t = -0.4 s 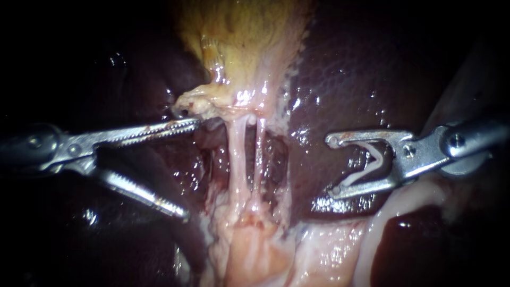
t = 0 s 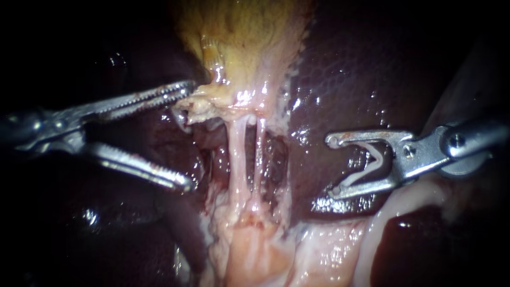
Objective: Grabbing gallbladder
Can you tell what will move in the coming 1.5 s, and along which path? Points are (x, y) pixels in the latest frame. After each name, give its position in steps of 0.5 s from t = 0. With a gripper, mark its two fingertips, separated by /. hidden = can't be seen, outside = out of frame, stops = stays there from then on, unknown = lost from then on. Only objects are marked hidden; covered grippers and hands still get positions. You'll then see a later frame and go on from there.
left gripper: (192, 86)/(191, 186) (204, 65)/(212, 134) (217, 96)/(221, 104) (204, 91)/(207, 97)

